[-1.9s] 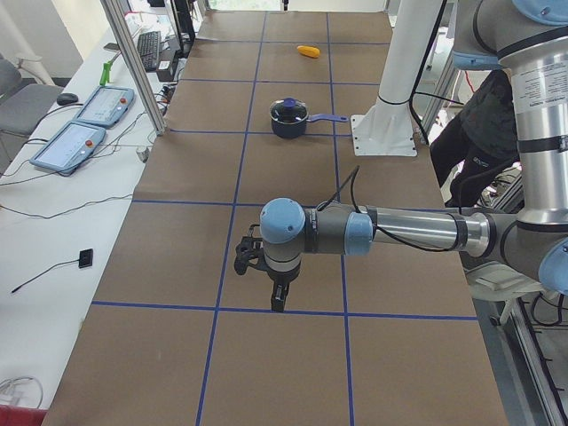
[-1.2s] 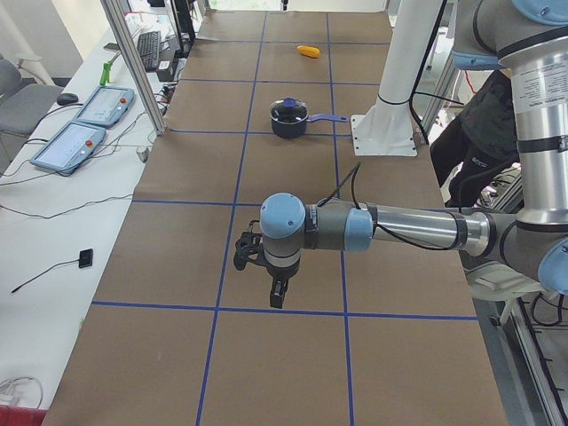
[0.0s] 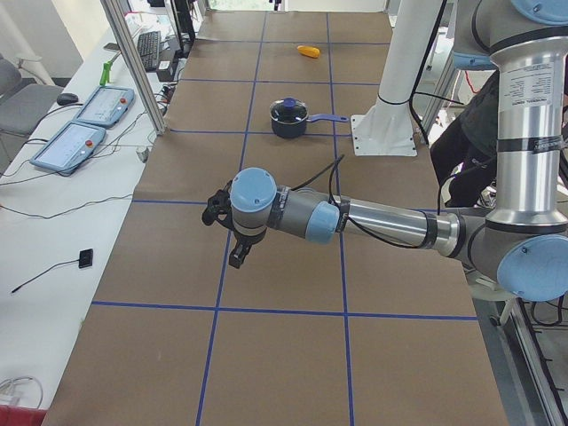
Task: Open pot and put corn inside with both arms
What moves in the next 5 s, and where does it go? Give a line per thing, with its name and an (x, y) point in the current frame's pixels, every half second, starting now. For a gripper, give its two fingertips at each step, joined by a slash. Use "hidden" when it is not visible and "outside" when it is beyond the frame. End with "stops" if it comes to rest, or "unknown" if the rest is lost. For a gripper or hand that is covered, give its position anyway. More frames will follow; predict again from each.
glass pot lid with blue knob: (288, 110) (288, 110) (288, 110) (288, 110) (288, 110) (288, 110) (288, 109) (288, 109) (286, 137) (290, 172) (297, 209)
robot's left gripper: (240, 258)/(256, 231) (239, 211)/(253, 188) (256, 173)/(263, 154) (280, 134)/(281, 118) (285, 112)/(285, 99) (289, 111)/(288, 98) (289, 111)/(288, 100) (288, 108)/(289, 99) (284, 132)/(288, 123) (286, 173)/(293, 163) (291, 210)/(300, 199)

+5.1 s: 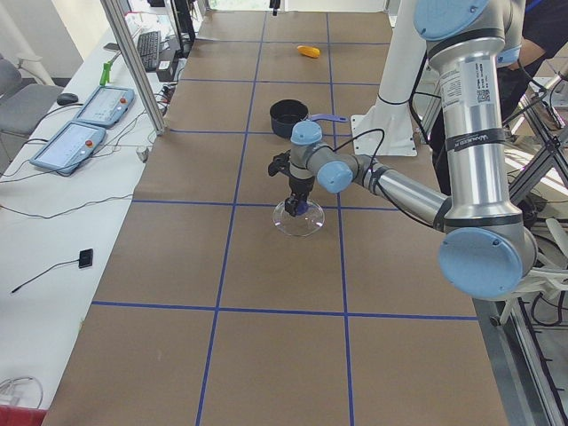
glass pot lid with blue knob: (298, 217) (300, 232) (302, 246) stops
yellow corn cob: (308, 51) (308, 51) (308, 51) (308, 51) (308, 51) (308, 51) (308, 51) (308, 51) (306, 53) (299, 60) (292, 66)
robot's left gripper: (293, 216)/(302, 204) (297, 239)/(307, 227) (296, 247)/(306, 234) (285, 248)/(299, 229) (266, 270)/(279, 245) (264, 297)/(276, 268) stops
robot's right gripper: (274, 23)/(271, 17) (274, 23)/(271, 17) (274, 23)/(271, 17) (274, 23)/(271, 17) (274, 23)/(271, 17) (273, 24)/(271, 19) (286, 41)/(286, 35) (299, 55)/(300, 47) (301, 60)/(302, 54) (300, 61)/(300, 58) (290, 69)/(290, 67)

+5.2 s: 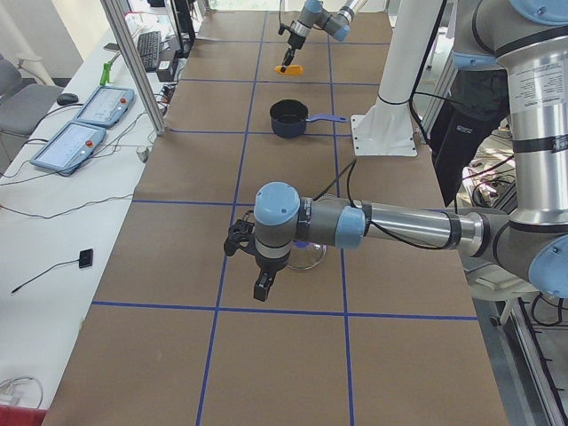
yellow corn cob: (288, 69) (289, 87) (289, 105) (289, 122) stops
robot's left gripper: (263, 297)/(276, 268) (264, 298)/(277, 268) (264, 298)/(277, 269) (264, 298)/(277, 269) (264, 300)/(277, 270) (270, 302)/(281, 272) (275, 304)/(285, 274) stops
robot's right gripper: (282, 76)/(281, 74) (271, 91)/(272, 90) (280, 107)/(280, 105) (279, 105)/(280, 100) (255, 76)/(256, 69) (246, 34)/(245, 26) (264, 17)/(261, 8) (286, 16)/(286, 8) stops

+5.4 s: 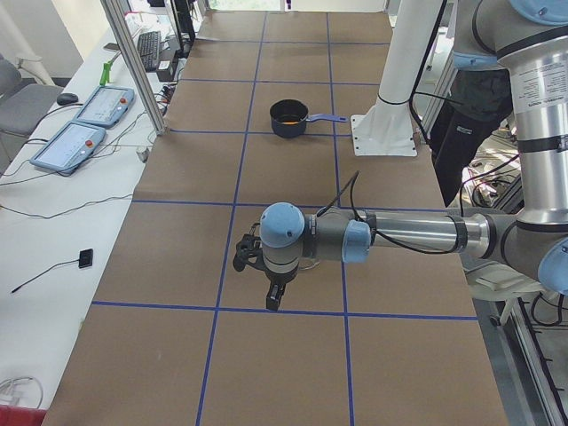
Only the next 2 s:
robot's left gripper: (275, 304)/(286, 274) (274, 293)/(286, 263) (275, 254)/(280, 226) (267, 242)/(274, 217) (272, 262)/(280, 236)

